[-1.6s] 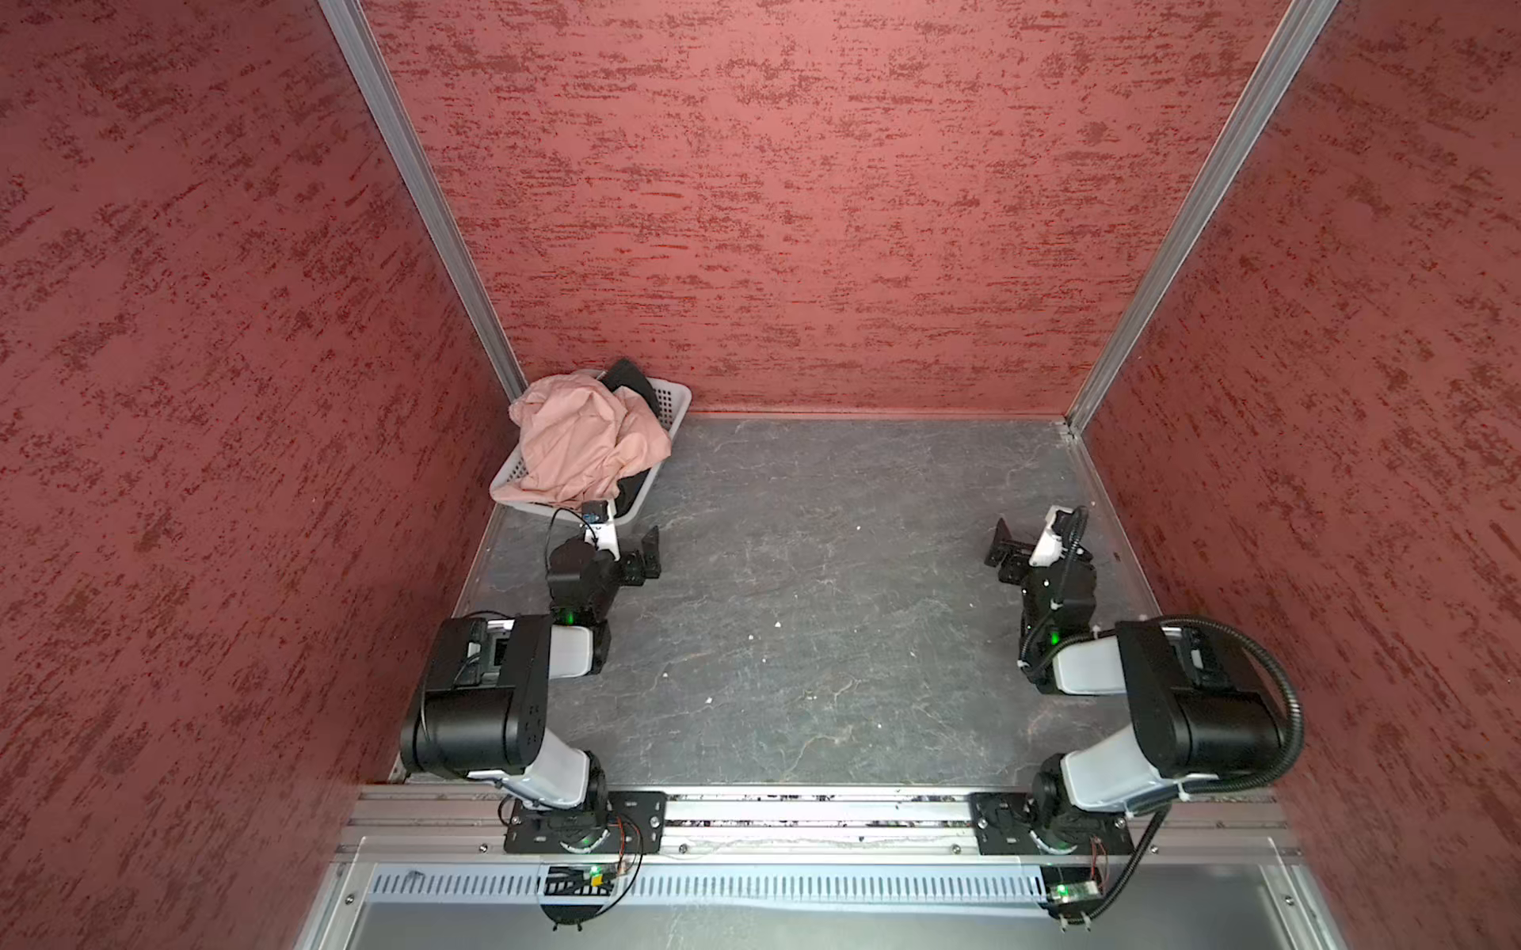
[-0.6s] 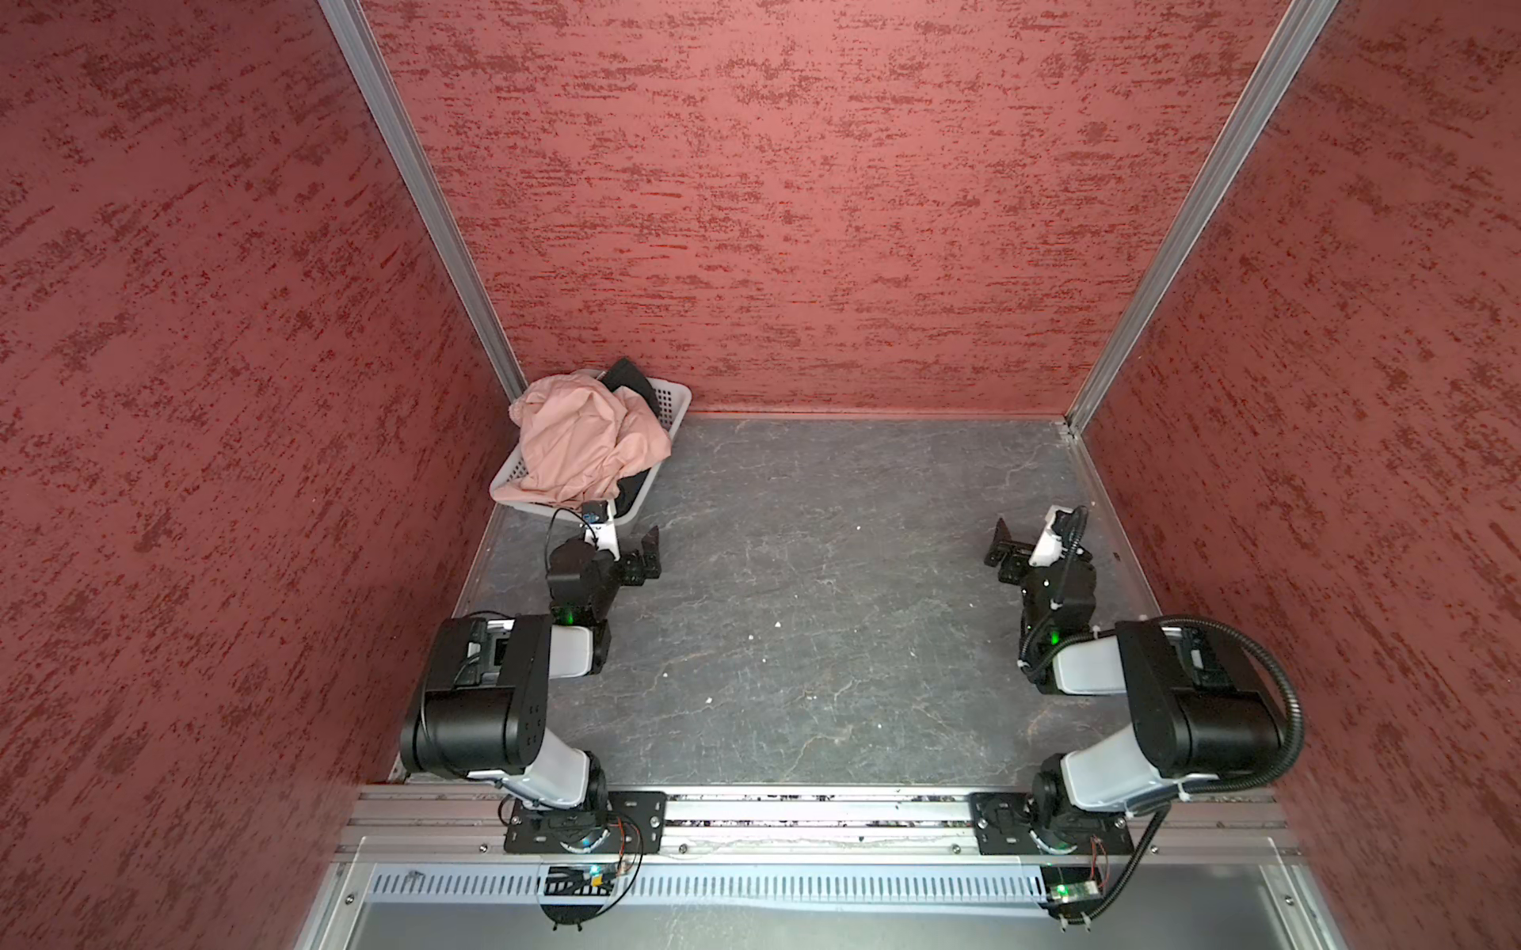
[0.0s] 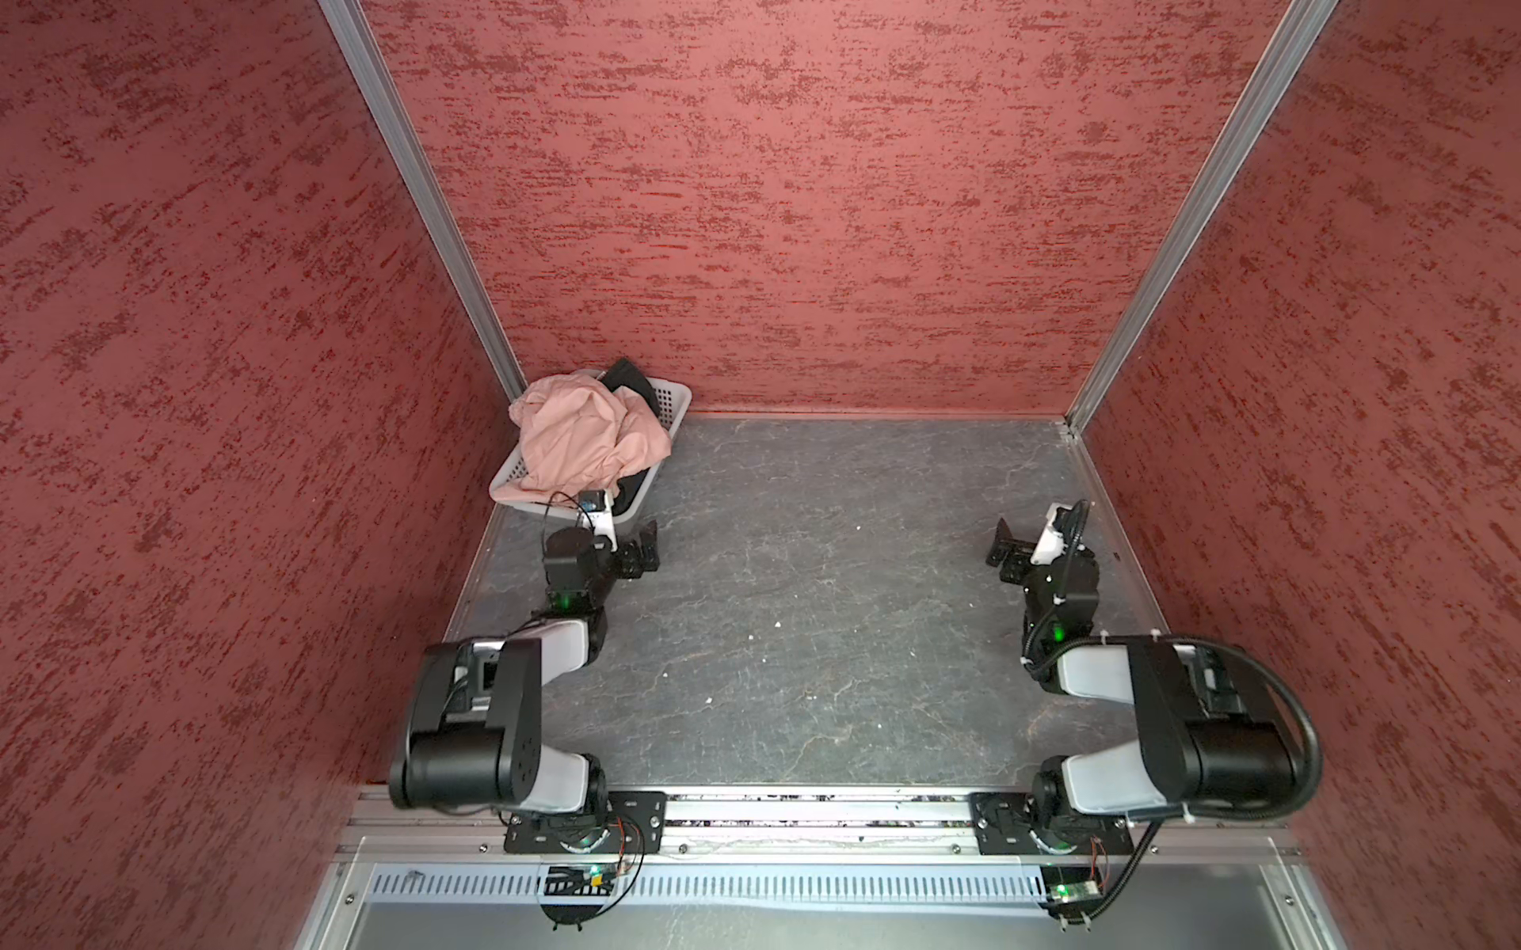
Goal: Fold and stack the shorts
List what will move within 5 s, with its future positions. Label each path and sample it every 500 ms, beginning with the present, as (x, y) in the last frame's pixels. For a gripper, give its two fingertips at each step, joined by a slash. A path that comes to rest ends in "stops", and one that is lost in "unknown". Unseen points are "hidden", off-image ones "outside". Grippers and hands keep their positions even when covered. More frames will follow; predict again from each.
pink shorts: (582, 437) (584, 440) (585, 442) (586, 442) (647, 442) (700, 476) (722, 533) (744, 590) (753, 601) (758, 591) (795, 585)
robot's left gripper: (600, 524)/(654, 524) (591, 436)/(653, 427) (592, 431)/(648, 423) (609, 427)/(615, 426) (635, 367)/(636, 367) (778, 380)/(779, 380) (722, 549)/(723, 549) (676, 495)/(732, 494) (728, 583)/(783, 591) (715, 573)/(769, 577) (705, 528)/(763, 540)
robot's right gripper: (1003, 521)/(1060, 533) (988, 487)/(1041, 491) (961, 507)/(1005, 508) (953, 510)/(996, 512) (950, 506)/(992, 508) (965, 469)/(1013, 470) (958, 494)/(1004, 500) (880, 568)/(911, 567) (852, 619)/(877, 625) (836, 594)/(836, 594) (867, 513)/(868, 513)

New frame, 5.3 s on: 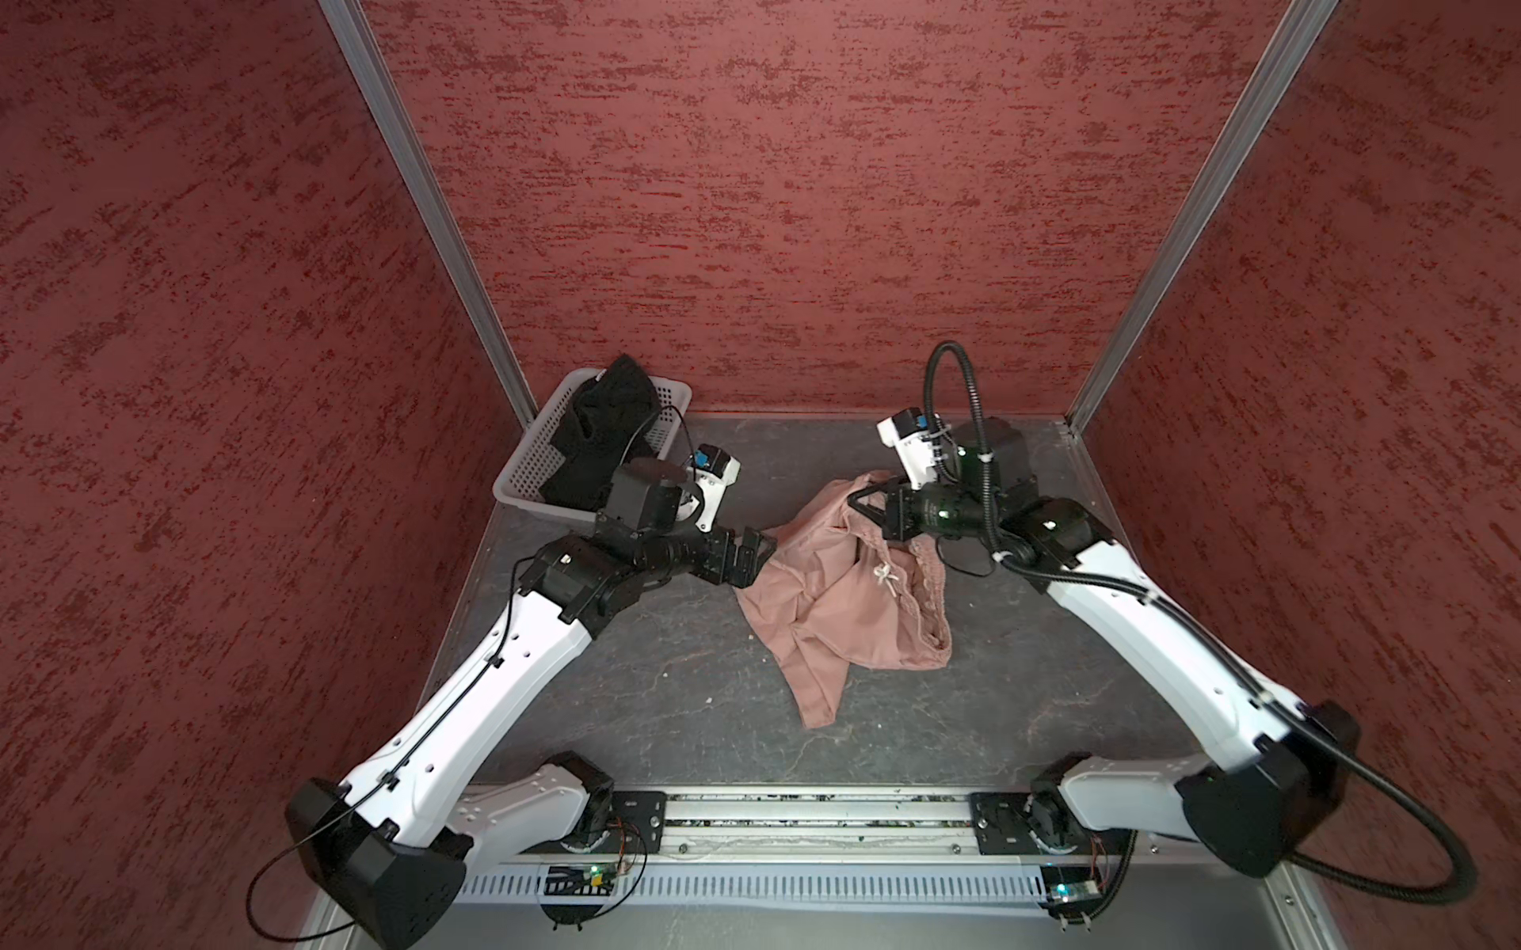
pink shorts: (846, 587) (832, 608) (829, 607) (827, 606) (827, 606) (824, 601) (817, 594) (808, 587) (827, 551) (832, 503) (799, 551)
robot's left gripper: (719, 524)/(775, 545) (714, 555)/(767, 583) (786, 558)/(822, 608) (779, 540)/(811, 584) (793, 555)/(807, 573) (789, 551)/(793, 555) (788, 536)/(790, 537) (778, 511)/(780, 512) (730, 417)/(732, 418) (698, 374)/(702, 376) (658, 388)/(660, 389)
robot's right gripper: (848, 501)/(849, 501) (791, 514)/(820, 503) (871, 644)/(908, 634) (891, 666)/(927, 658) (883, 649)/(910, 646) (877, 638)/(905, 635) (877, 655)/(905, 650) (893, 614)/(895, 614) (950, 462)/(952, 462) (1040, 420)/(1042, 419) (963, 465)/(964, 464)

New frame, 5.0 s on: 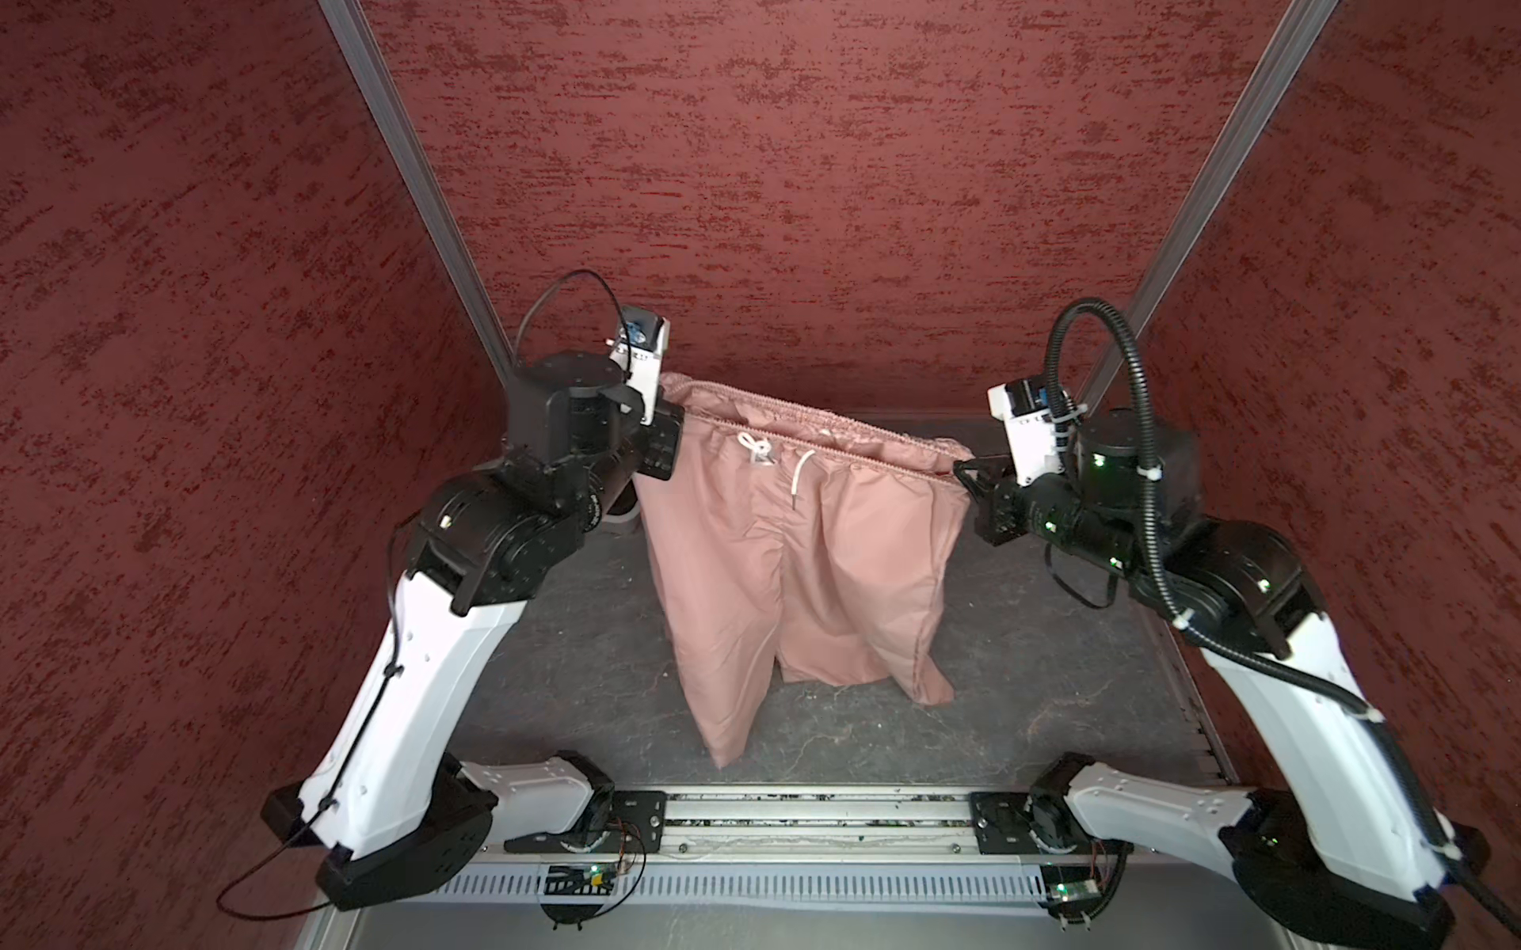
pink shorts: (799, 551) (832, 546) (824, 550) (816, 564) (837, 505) (825, 545) (815, 593) (834, 588) (858, 587) stops
robot's left gripper: (658, 388)/(660, 389) (687, 445)/(690, 446) (659, 416)/(662, 416) (684, 448)/(686, 449) (652, 384)/(655, 385) (611, 416)/(614, 417) (687, 437)/(688, 438) (682, 439)/(719, 445) (685, 441)/(738, 450) (823, 431)/(864, 450) (811, 475)/(850, 491)
robot's right gripper: (963, 465)/(964, 464) (976, 443)/(977, 442) (1019, 428)/(1020, 427) (958, 466)/(959, 466) (1011, 411)/(1012, 411) (1037, 446)/(1038, 445) (960, 441)/(961, 441) (937, 461)/(945, 463) (947, 426)/(975, 433) (924, 538)/(945, 549) (923, 538)/(946, 551)

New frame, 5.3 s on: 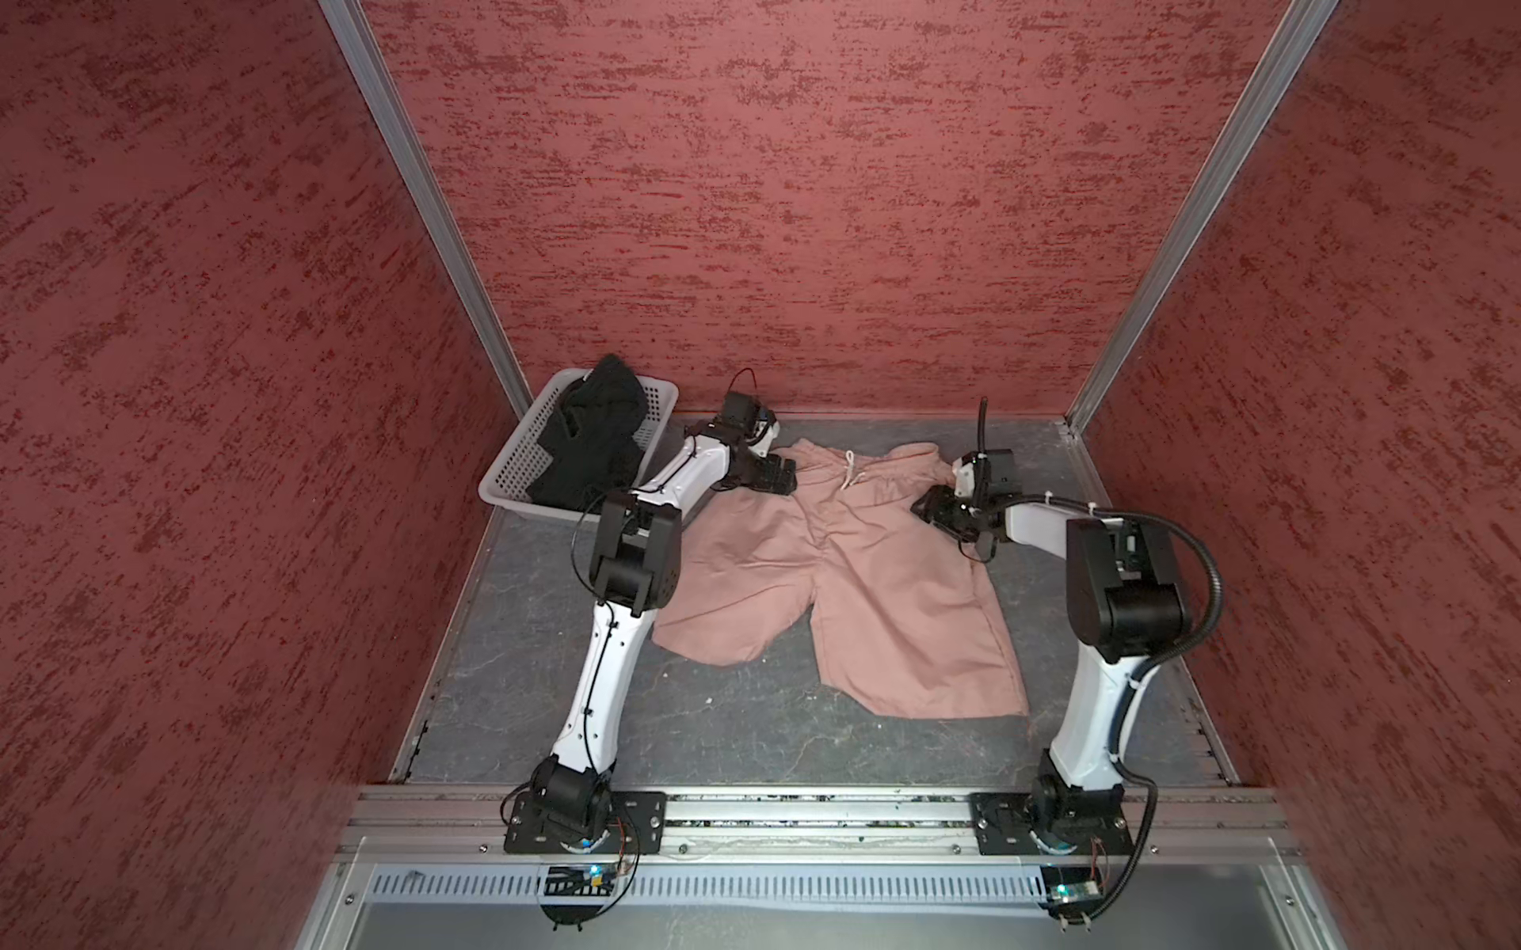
robot's left gripper: (754, 480)/(796, 486) (709, 513)/(759, 513) (732, 452)/(780, 457) (731, 495)/(776, 499) (714, 504)/(760, 508) (715, 509)/(761, 516) (713, 508)/(759, 514) (716, 479)/(764, 486) (715, 485)/(763, 492) (713, 491)/(760, 498) (712, 512)/(758, 516)
robot's right gripper: (916, 507)/(938, 519) (897, 444)/(921, 453) (835, 630)/(861, 626) (819, 695)/(842, 689) (803, 665)/(804, 665) (831, 702)/(853, 700) (871, 695)/(892, 699) (849, 689)/(871, 692) (830, 684)/(851, 687) (852, 683)/(852, 683) (886, 715)/(893, 717)

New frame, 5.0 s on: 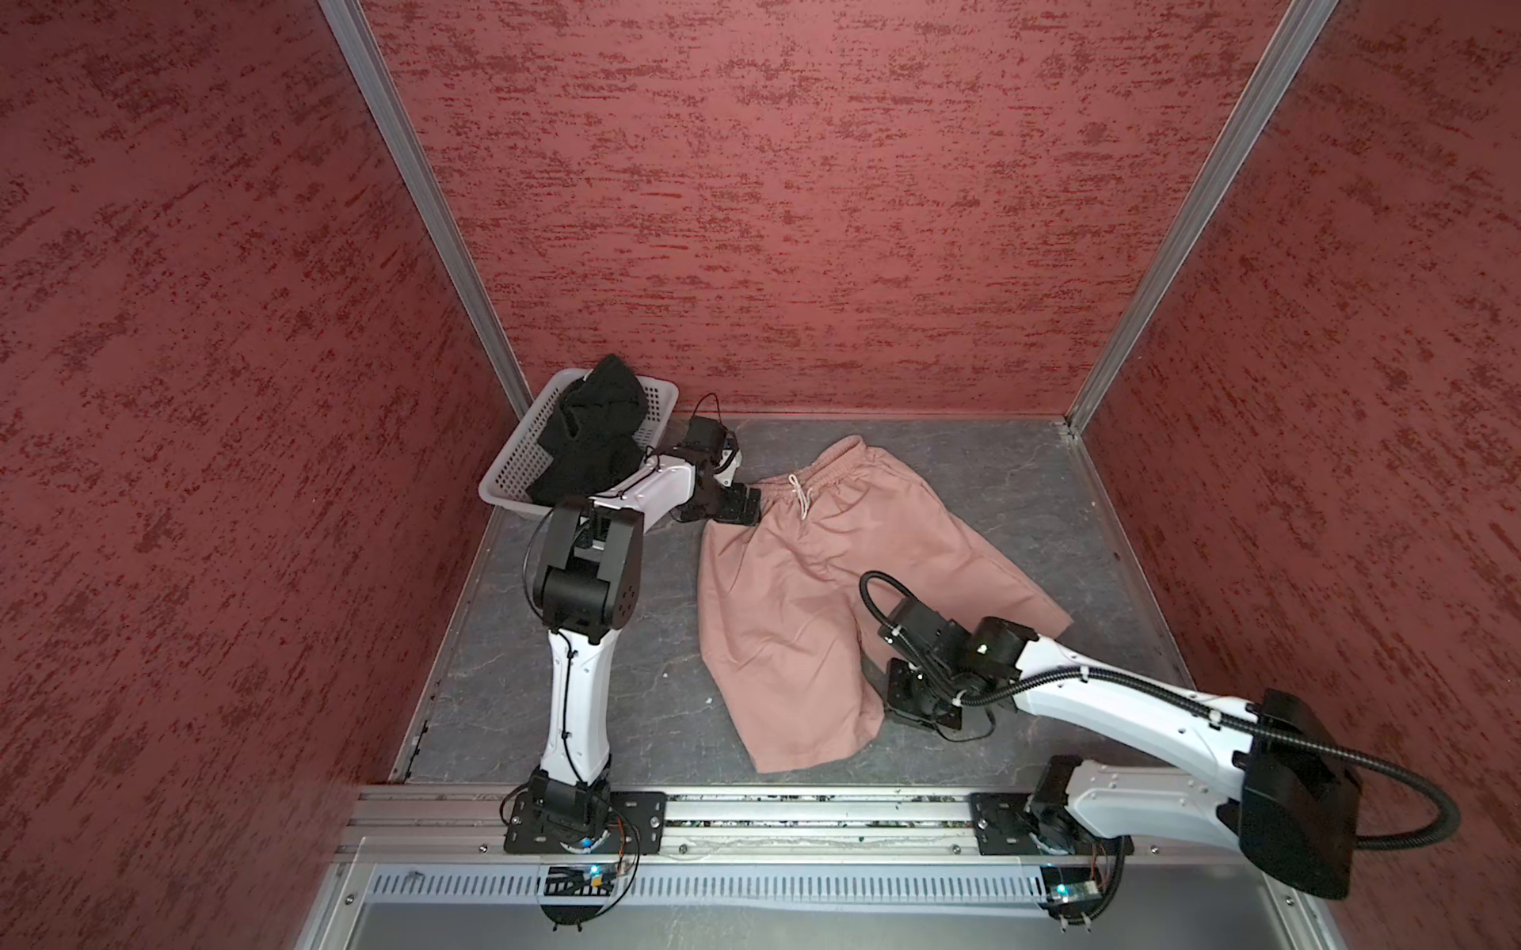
pink shorts: (851, 594) (851, 594) (851, 584) (851, 572) (845, 554) (843, 551) (842, 551) (835, 551) (826, 550) (830, 552) (828, 563)
robot's left gripper: (712, 512)/(758, 516) (723, 489)/(769, 495) (702, 517)/(748, 517) (691, 552)/(739, 545) (669, 548)/(723, 539) (692, 477)/(741, 476) (694, 497)/(732, 494) (704, 513)/(706, 513) (685, 506)/(730, 496) (708, 520)/(709, 519) (693, 565)/(695, 564)
robot's right gripper: (886, 715)/(893, 717) (912, 646)/(928, 654) (960, 587)/(972, 595) (925, 507)/(936, 513) (891, 449)/(912, 459) (917, 602)/(947, 613) (915, 639)/(945, 652) (922, 664)/(956, 679) (916, 658)/(949, 673) (876, 696)/(908, 708) (924, 652)/(926, 652)

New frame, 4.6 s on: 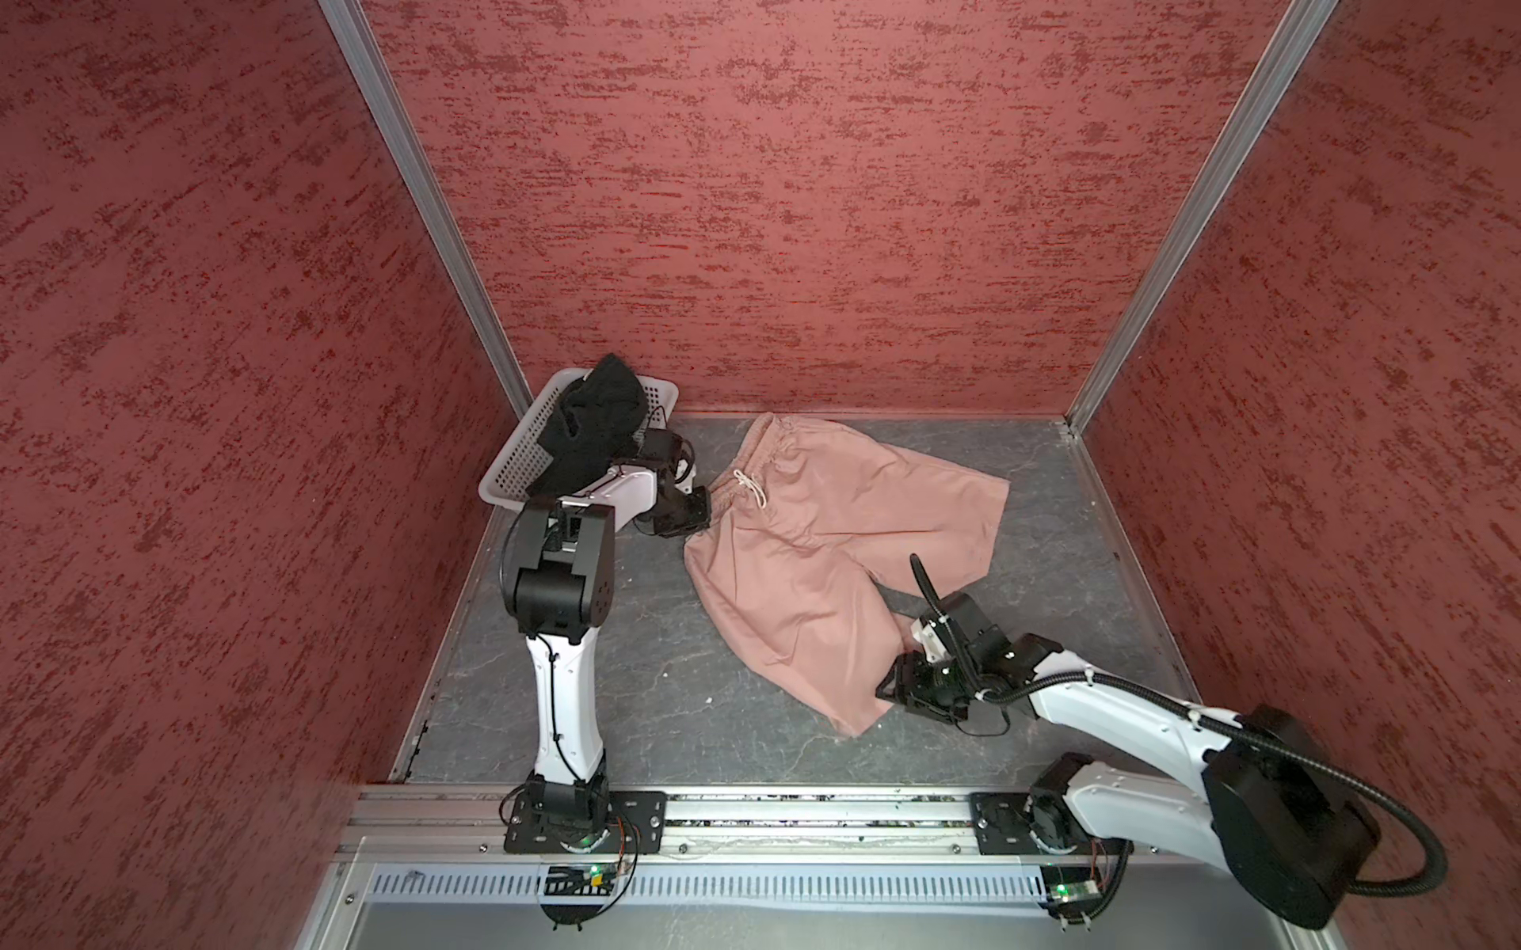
pink shorts: (832, 553) (827, 565) (822, 582) (822, 582) (822, 581) (820, 580) (811, 582) stops
robot's left gripper: (706, 526)/(707, 525) (689, 574)/(690, 574) (650, 605)/(702, 584) (646, 610)/(697, 587) (665, 605)/(695, 593) (671, 606)/(672, 606) (657, 613)/(659, 613) stops
robot's right gripper: (877, 694)/(904, 706) (927, 628)/(942, 634) (937, 666)/(973, 683) (937, 719)/(976, 738) (928, 716)/(944, 726) (945, 696)/(946, 696) (965, 703)/(965, 703) (917, 672)/(937, 676) (923, 690)/(960, 704) (947, 710)/(994, 730) (921, 736)/(959, 762)

